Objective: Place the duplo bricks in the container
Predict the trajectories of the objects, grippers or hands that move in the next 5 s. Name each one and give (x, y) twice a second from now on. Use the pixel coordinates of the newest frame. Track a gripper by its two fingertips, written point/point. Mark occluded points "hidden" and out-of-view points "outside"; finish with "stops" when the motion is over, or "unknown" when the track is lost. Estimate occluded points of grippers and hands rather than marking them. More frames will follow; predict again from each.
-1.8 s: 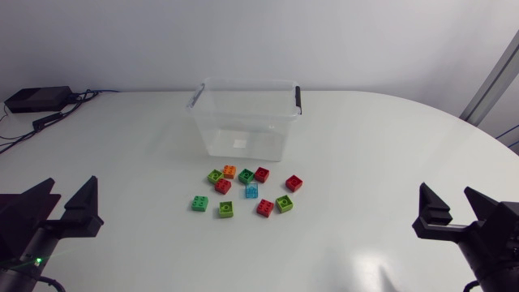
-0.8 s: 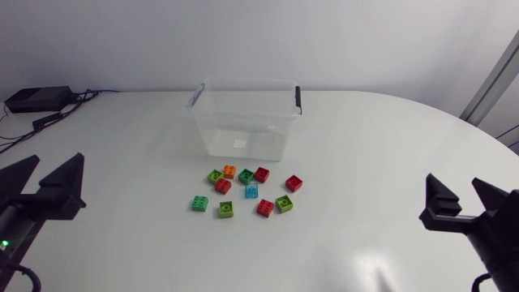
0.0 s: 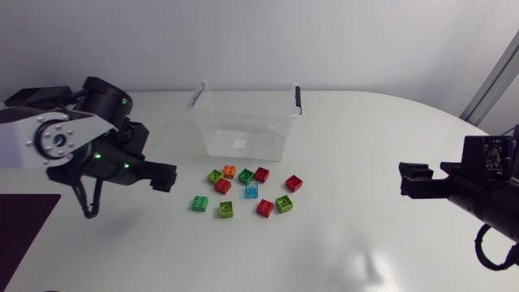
mint green duplo brick: (200, 204) (198, 203) (195, 205) (190, 205) (193, 208) (193, 208) hidden hidden (210, 85) (213, 96) (219, 114)
red duplo brick: (294, 183) (294, 183) (294, 183) (294, 183) (294, 183) (294, 183) (294, 183) (294, 183) (294, 183) (294, 161) (294, 120)
robot's left gripper: (142, 182)/(174, 189) (176, 203)/(204, 212) (186, 205)/(204, 210) (185, 201)/(198, 204) (186, 203)/(200, 207) (180, 206)/(203, 213) (184, 208)/(200, 215) (188, 191)/(198, 196) (194, 101)/(206, 104) (216, 106)/(226, 109) (207, 99)/(230, 105)
robot's right gripper: (397, 167)/(441, 167) (371, 183)/(410, 180) (351, 188)/(385, 180) (342, 188)/(375, 179) (340, 191)/(372, 181) (341, 193)/(374, 183) (342, 196)/(374, 184) (322, 212)/(350, 196) (291, 199)/(314, 184) (289, 189)/(302, 181) (303, 163)/(313, 158)

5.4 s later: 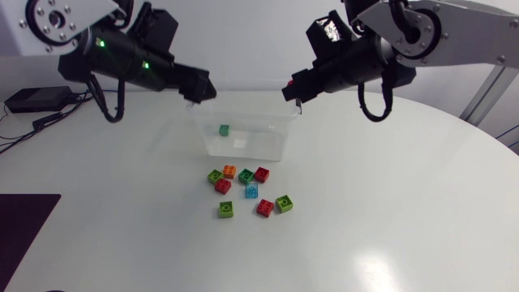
red duplo brick: (294, 87) (282, 110) (269, 134) (267, 139) stops
robot's left gripper: (189, 92)/(217, 102) (204, 170)/(225, 190) (210, 200)/(222, 225) (219, 210)/(226, 235) (227, 213)/(230, 224) (225, 208)/(228, 218) (232, 207)/(233, 229) (232, 205)/(231, 228) (226, 188)/(225, 212) (231, 194)/(229, 217) (231, 206)/(229, 219)
robot's right gripper: (291, 94)/(302, 89) (273, 98)/(283, 94) (266, 103)/(290, 93) (286, 159)/(311, 144) (283, 205)/(306, 187) (279, 217)/(301, 199) (278, 217)/(300, 199) stops

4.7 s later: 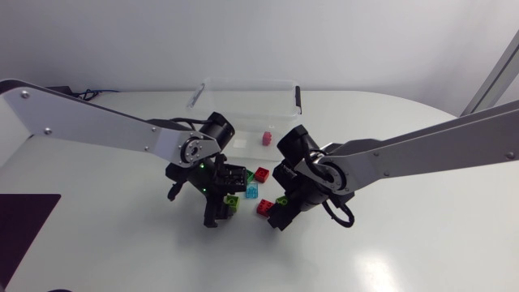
lime green duplo brick: (231, 204) (230, 208) (212, 167) (213, 79) hidden (220, 145) (217, 147) (216, 148) (216, 148) hidden hidden
lime green duplo brick: (284, 204) (284, 204) hidden hidden hidden hidden hidden (274, 126) (278, 147) stops
red duplo brick: hidden hidden (223, 186) (223, 186) (223, 186) (223, 186) (223, 186) (223, 186) (223, 186) hidden (215, 197)
robot's left gripper: (232, 199)/(229, 221) (229, 209)/(228, 219) (213, 170)/(214, 183) (213, 85)/(221, 94) (228, 85)/(236, 90) (202, 75)/(225, 88) (185, 132)/(210, 150) (200, 177)/(220, 197) (211, 186)/(229, 205) (220, 184)/(236, 198) (218, 196)/(225, 202)
robot's right gripper: (275, 219)/(297, 201) (275, 218)/(297, 200) (278, 210)/(294, 199) (288, 195)/(297, 190) (290, 158)/(300, 153) (283, 109)/(294, 105) (268, 96)/(278, 93) (264, 98)/(285, 91) (282, 94)/(312, 86) (285, 189)/(310, 170) (270, 224)/(289, 202)

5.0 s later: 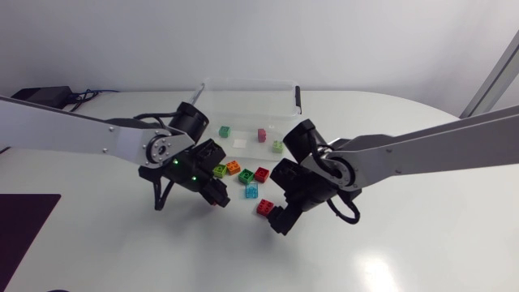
red duplo brick: (215, 197) (201, 129) (215, 107) (224, 126) (232, 141) (232, 140) (232, 139) (229, 138) stops
red duplo brick: (265, 208) hidden hidden hidden (282, 139) (272, 109) (270, 101) (252, 127) (237, 143) stops
lime green duplo brick: (220, 170) (220, 170) (220, 170) (220, 170) (220, 170) (220, 170) (220, 170) hidden hidden (210, 163) (195, 118)
robot's left gripper: (218, 196)/(225, 202) (203, 127)/(212, 133) (217, 105)/(226, 109) (221, 95)/(230, 97) (202, 93)/(227, 101) (181, 139)/(208, 151) (197, 166)/(221, 178) (208, 169)/(229, 180) (219, 171)/(228, 176) (208, 165)/(217, 171) (190, 134)/(201, 140)
robot's right gripper: (270, 224)/(289, 202) (259, 217)/(277, 196) (262, 216)/(272, 203) (276, 206)/(283, 196) (282, 128)/(293, 121) (267, 98)/(277, 93) (267, 97)/(278, 93) (273, 112)/(300, 102) (276, 183)/(300, 163) (274, 190)/(294, 172) (264, 180)/(283, 163)

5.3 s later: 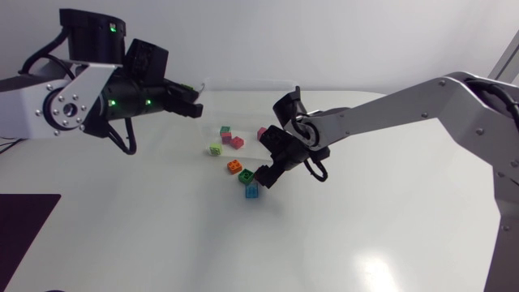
lime green duplo brick: (186, 92) hidden hidden hidden hidden (209, 131) (219, 162) (230, 193) hidden hidden (209, 122)
red duplo brick: (261, 174) hidden (264, 173) (265, 174) (266, 176) (267, 178) hidden hidden (251, 148) stops
robot's left gripper: (187, 96)/(198, 100) (183, 81)/(195, 85) (185, 77)/(197, 81) (184, 77)/(196, 81) (184, 77)/(196, 81) (204, 76)/(229, 84) (184, 90)/(213, 101) (202, 150)/(226, 166) (215, 185)/(234, 202) (225, 194)/(235, 202) (209, 143)/(218, 148)
robot's right gripper: (260, 181)/(278, 164) (258, 182)/(276, 165) (256, 181)/(272, 164) (256, 184)/(269, 170) (259, 182)/(266, 173) (271, 159)/(278, 151) (272, 106)/(282, 100) (263, 94)/(274, 89) (267, 101)/(292, 90) (277, 170)/(302, 152) (266, 206)/(286, 185)

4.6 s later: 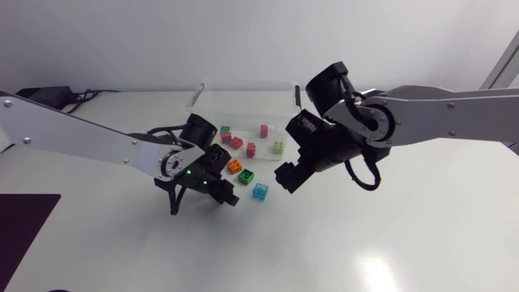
lime green duplo brick: hidden (209, 122) (217, 127) (225, 133) (228, 142) (226, 148) stops
translucent blue duplo brick: (260, 191) (260, 191) (259, 192) (258, 193) (266, 154) hidden hidden (255, 144) (258, 144) stops
robot's left gripper: (223, 193)/(230, 199) (207, 127)/(216, 131) (209, 81)/(219, 84) (210, 92)/(227, 96) (192, 84)/(218, 91) (194, 138)/(216, 153) (209, 160)/(226, 177) (217, 165)/(232, 182) (224, 165)/(238, 181) (230, 164)/(243, 180) (230, 164)/(243, 180)
robot's right gripper: (277, 182)/(301, 163) (262, 207)/(281, 186) (255, 201)/(271, 184) (259, 200)/(266, 192) (270, 169)/(278, 162) (265, 94)/(275, 89) (255, 93)/(265, 90) (253, 104)/(276, 96) (262, 137)/(289, 124) (269, 124)/(298, 109) (274, 98)/(306, 83)

